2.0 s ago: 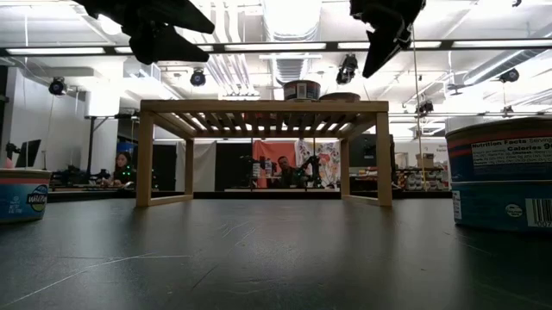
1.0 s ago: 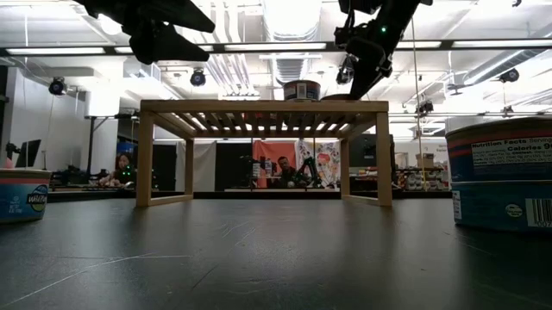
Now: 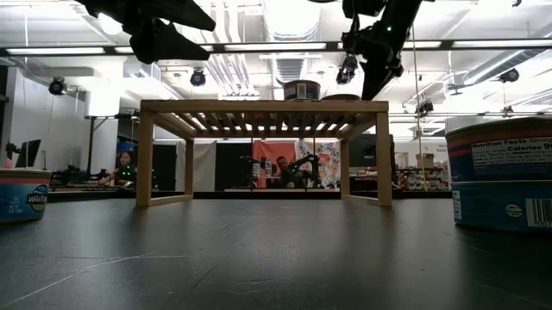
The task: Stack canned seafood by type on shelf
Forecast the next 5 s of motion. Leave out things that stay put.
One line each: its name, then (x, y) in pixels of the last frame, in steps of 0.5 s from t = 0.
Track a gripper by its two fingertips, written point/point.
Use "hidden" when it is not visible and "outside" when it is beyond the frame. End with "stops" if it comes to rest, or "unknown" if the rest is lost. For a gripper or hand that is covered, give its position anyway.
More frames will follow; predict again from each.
left gripper: (215, 27)/(209, 56) (215, 27)/(209, 56) (215, 27)/(209, 56) (215, 27)/(209, 56) (215, 27)/(209, 56) (209, 26)/(204, 58) (201, 25)/(199, 60) (166, 36)/(164, 66) (159, 39)/(157, 67) stops
right gripper: (362, 102)/(366, 102) (358, 106)/(361, 105) (359, 106)/(362, 105) (369, 110)/(373, 109) (362, 112)/(365, 111) (359, 112)/(363, 111) (358, 112)/(361, 111) (357, 112)/(361, 111) (355, 112)/(359, 111) stops

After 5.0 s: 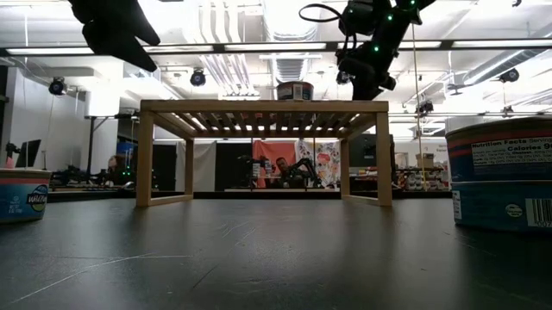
left gripper: (159, 42)/(155, 69) (174, 43)/(166, 65) (186, 47)/(176, 62) (191, 52)/(182, 63) (201, 73)/(198, 79) (204, 78)/(201, 83) (170, 63)/(175, 91) (167, 83)/(172, 105) (178, 83)/(182, 97) (188, 83)/(192, 88) (198, 83)/(203, 80)
right gripper: (353, 109)/(356, 108) (359, 98)/(362, 96) (360, 72)/(363, 69) (366, 68)/(368, 65) (387, 83)/(388, 60) (396, 90)/(387, 61) (389, 122)/(380, 80) (423, 109)/(416, 77) (465, 123)/(458, 98) (507, 137)/(500, 120) (549, 151)/(542, 141)

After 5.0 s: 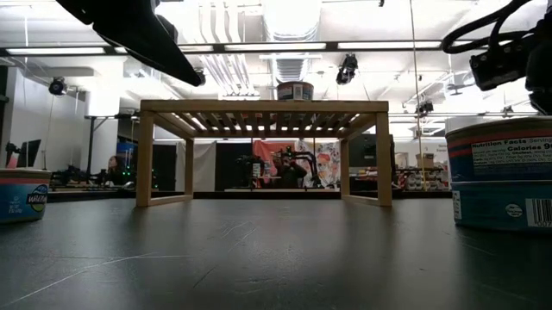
dark blue tuna can: hidden hidden hidden hidden hidden hidden hidden hidden (449, 200) (424, 199) (399, 199)
left gripper: (198, 83)/(203, 80) (199, 83)/(203, 80) (200, 82)/(204, 80) (200, 82)/(204, 80) (199, 83)/(204, 80) (199, 83)/(204, 80) (199, 83)/(204, 80) (198, 84)/(204, 81) (206, 85)/(211, 82) (249, 87)/(250, 85) (292, 89)/(290, 89)
right gripper: (549, 151)/(542, 141) (545, 164)/(535, 154) (534, 174)/(524, 164) (523, 179)/(514, 170) (509, 180)/(501, 172) (503, 171)/(495, 165) (506, 164)/(496, 160) (481, 173)/(472, 169) (455, 176)/(448, 172) (424, 156)/(422, 152) (393, 136)/(395, 132)

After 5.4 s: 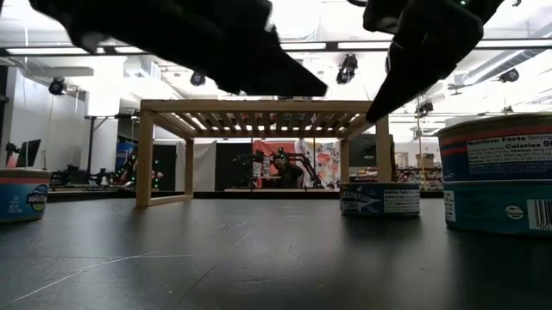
dark blue tuna can: (379, 199) (379, 199) (379, 199) (379, 199) (379, 199) (378, 196) (375, 185) (369, 180) (361, 174) (369, 175) (379, 174)
left gripper: (326, 90)/(321, 91) (336, 124)/(331, 124) (348, 139)/(344, 139) (357, 161)/(353, 160) (359, 177)/(354, 176) (354, 178)/(350, 177) (353, 182)/(349, 181) (350, 190)/(347, 188) (346, 202)/(343, 199) (349, 197)/(347, 195) (360, 183)/(356, 182)
right gripper: (368, 120)/(373, 115) (383, 103)/(386, 99) (403, 108)/(407, 104) (406, 115)/(410, 111) (405, 115)/(410, 112) (405, 115)/(420, 114) (402, 123)/(427, 127) (394, 131)/(416, 146) (386, 139)/(403, 166) (377, 121)/(393, 149) (383, 121)/(403, 155)

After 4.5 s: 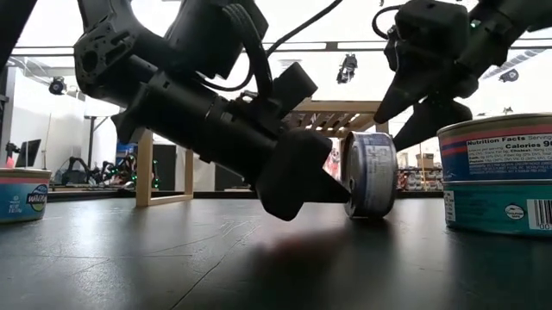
dark blue tuna can: (369, 175) (379, 174) (368, 174) (374, 175) (371, 175) (369, 174) (369, 174) (371, 171) (366, 144) (339, 77) (301, 38)
left gripper: (349, 197)/(347, 195) (360, 183)/(356, 182) (356, 175)/(353, 174) (358, 175)/(354, 174) (358, 176)/(354, 174) (358, 176)/(354, 174) (357, 178)/(354, 177) (357, 178)/(354, 177) (330, 148)/(326, 147) (277, 81)/(273, 82) (219, 18)/(216, 22)
right gripper: (377, 121)/(393, 149) (383, 121)/(403, 155) (367, 125)/(389, 148) (378, 121)/(380, 106) (397, 131)/(363, 124) (397, 166)/(365, 146) (390, 152)/(367, 141) (393, 147)/(369, 138) (388, 121)/(367, 112) (361, 58)/(346, 49) (319, 27)/(311, 17)

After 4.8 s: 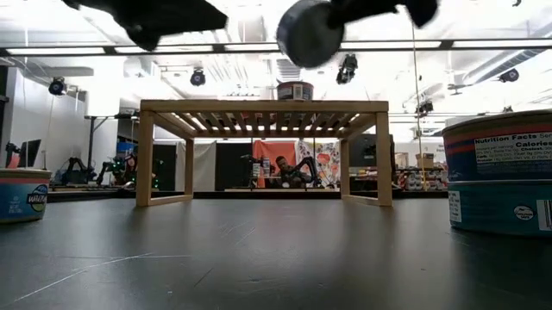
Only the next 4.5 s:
dark blue tuna can: (310, 33) (287, 47) (267, 63) (262, 73) (264, 78) (264, 81) (265, 82) stops
left gripper: (226, 20)/(223, 23) (209, 16)/(207, 20) (202, 21)/(199, 25) (200, 27)/(198, 31) stops
right gripper: (331, 19)/(320, 9) (302, 38)/(298, 29) (279, 56)/(281, 47) (274, 68)/(277, 58) (275, 74)/(278, 63) (275, 79)/(278, 67) (276, 84)/(279, 70) (277, 90)/(280, 73) (273, 91)/(278, 74) (267, 94)/(278, 75)

